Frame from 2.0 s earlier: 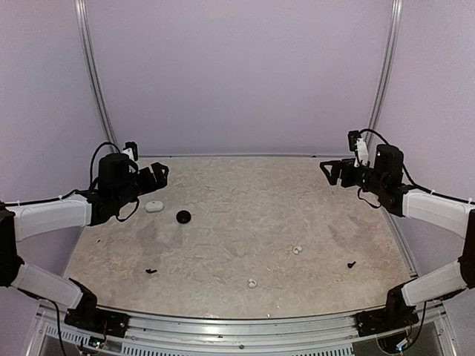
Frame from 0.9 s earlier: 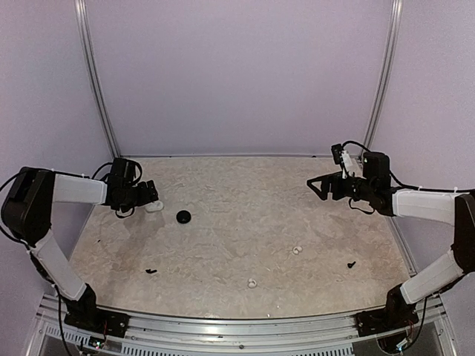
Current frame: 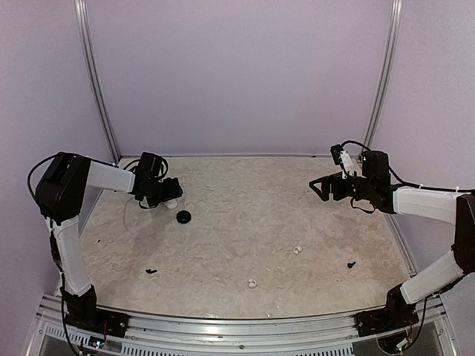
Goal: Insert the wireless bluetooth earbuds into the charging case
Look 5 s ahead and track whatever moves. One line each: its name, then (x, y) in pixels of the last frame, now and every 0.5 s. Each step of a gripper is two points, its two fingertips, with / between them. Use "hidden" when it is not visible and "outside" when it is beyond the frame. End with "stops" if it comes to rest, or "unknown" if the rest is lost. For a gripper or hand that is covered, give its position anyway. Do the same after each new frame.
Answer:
white charging case: (169, 202) hidden hidden hidden (206, 178) (231, 179) (241, 183) (248, 186) (248, 184) (256, 175) (260, 175)
robot's left gripper: (162, 199)/(181, 192) (164, 202)/(181, 200) (158, 203)/(172, 202) (163, 202)/(174, 202) (202, 172)/(214, 177) (229, 175)/(242, 186) (241, 186)/(252, 199) (240, 185)/(252, 198) (236, 181)/(255, 201) (217, 180)/(241, 200) (190, 158)/(201, 160)
robot's right gripper: (310, 184)/(329, 178) (310, 184)/(329, 178) (310, 184)/(329, 178) (308, 184)/(326, 178) (295, 181)/(307, 177) (269, 174)/(275, 167) (253, 185)/(257, 175) (246, 194)/(250, 186) (245, 192)/(246, 187) (261, 170)/(265, 164) (260, 178)/(265, 169)

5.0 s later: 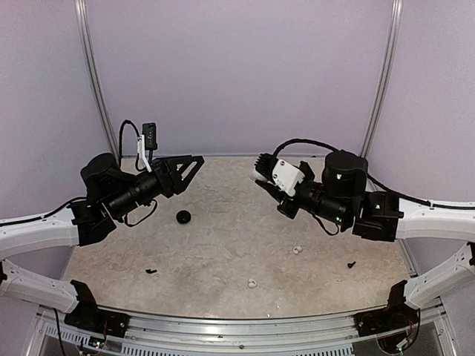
white charging case: (260, 175) (251, 192) (249, 197) (248, 198) (249, 197) (248, 195) (241, 189) (232, 172) (239, 187) (250, 201) (255, 208)
robot's left gripper: (191, 158)/(202, 159) (219, 175)/(224, 174) (230, 186)/(235, 184) (238, 193)/(242, 191) (245, 195)/(249, 190) (247, 191)/(248, 188) (239, 184)/(241, 181) (229, 164)/(232, 164) (246, 190)/(249, 193) (252, 190)/(255, 195) (254, 198)/(256, 203)
robot's right gripper: (259, 180)/(264, 171) (250, 198)/(253, 189) (247, 207)/(249, 199) (248, 204)/(249, 196) (248, 204)/(249, 197) (250, 204)/(251, 197) (251, 212)/(256, 190) (258, 186)/(275, 155) (260, 206)/(262, 188) (258, 213)/(256, 201) (258, 212)/(256, 206)

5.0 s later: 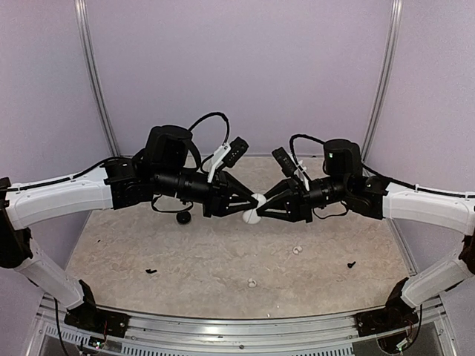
white charging case: (255, 208) (260, 193) (263, 181) (265, 182) (260, 198) (255, 207) (254, 204) (252, 202) (253, 187) (254, 179) (254, 176)
robot's left gripper: (253, 197)/(257, 204) (238, 187)/(245, 200) (253, 180)/(259, 193) (261, 181)/(264, 186) (254, 202)/(256, 209) (248, 210)/(250, 218) (246, 213)/(247, 221) (234, 197)/(242, 225) (223, 172)/(233, 196) (240, 176)/(245, 190) (245, 176)/(250, 188)
robot's right gripper: (258, 212)/(256, 206) (266, 193)/(264, 188) (268, 184)/(266, 179) (270, 180)/(268, 175) (271, 194)/(268, 179) (262, 213)/(258, 199) (252, 219)/(251, 210) (252, 213)/(251, 205) (256, 191)/(254, 183) (257, 184)/(255, 176) (257, 181)/(256, 173)

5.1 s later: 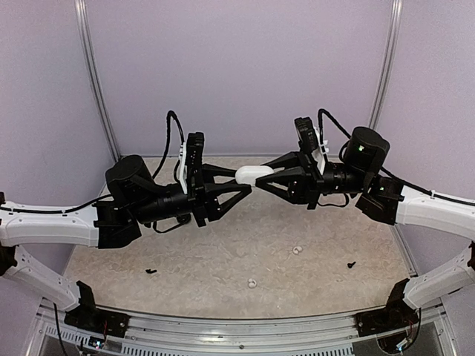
white charging case: (255, 176) (255, 176) (255, 176) (256, 176) (256, 176) (256, 183) (255, 186) (254, 182) stops
robot's left gripper: (246, 176)/(250, 188) (247, 176)/(252, 190) (247, 172)/(252, 186) (250, 170)/(255, 184) (251, 172)/(253, 179) (249, 181)/(251, 189) (248, 181)/(251, 193) (251, 182)/(254, 196) stops
robot's right gripper: (257, 181)/(255, 173) (257, 181)/(256, 173) (257, 182)/(256, 174) (259, 182)/(257, 174) (260, 181)/(259, 172) (264, 191)/(261, 178) (263, 190)/(262, 183) (262, 184)/(261, 177) (262, 184)/(260, 177) (262, 184)/(260, 177) (262, 185)/(260, 173)

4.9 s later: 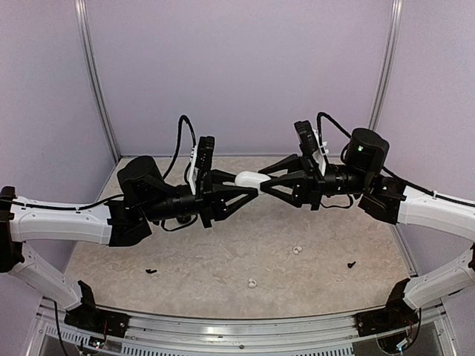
white charging case: (253, 182) (254, 181) (255, 188) (248, 192) (234, 202) (216, 201) (214, 201) (213, 203) stops
robot's left gripper: (254, 183)/(256, 191) (255, 183)/(257, 192) (255, 192)/(257, 201) (253, 194)/(255, 203) (233, 206)/(235, 214) (215, 205)/(218, 212) (214, 205)/(216, 212) (212, 208)/(215, 214) stops
robot's right gripper: (262, 185)/(260, 175) (263, 182)/(262, 169) (266, 175)/(266, 163) (267, 181)/(266, 162) (275, 187)/(276, 167) (276, 221)/(282, 210) (294, 220)/(301, 217) (277, 243)/(282, 238) (265, 271)/(269, 266) (259, 278)/(262, 275) (252, 283)/(256, 281)

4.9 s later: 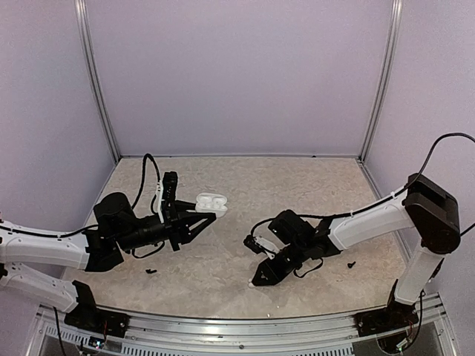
white charging case: (211, 205) (212, 205) (210, 205) (210, 207) (212, 213) (217, 219) (220, 225) (222, 228) (223, 231) stops
white earbud: (252, 283) (249, 283) (246, 284) (245, 263) (251, 219) (232, 220) (216, 232) (215, 227) (215, 229) (215, 233) (212, 233)
robot's left gripper: (211, 209)/(214, 215) (211, 209)/(214, 215) (211, 209)/(214, 215) (210, 208)/(212, 214) (212, 217)/(214, 225) (217, 223)/(218, 232) (221, 228)/(222, 238) (222, 230)/(223, 240) (223, 232)/(224, 242) (223, 236)/(224, 246) (222, 236)/(223, 246)
robot's right gripper: (253, 283)/(257, 281) (248, 282)/(251, 280) (245, 283)/(246, 282) (246, 268)/(247, 268) (255, 218)/(255, 217) (241, 213)/(241, 213) (218, 233)/(218, 232) (221, 227)/(221, 226) (219, 230)/(219, 229) (219, 235)/(219, 234) (217, 235)/(217, 234)

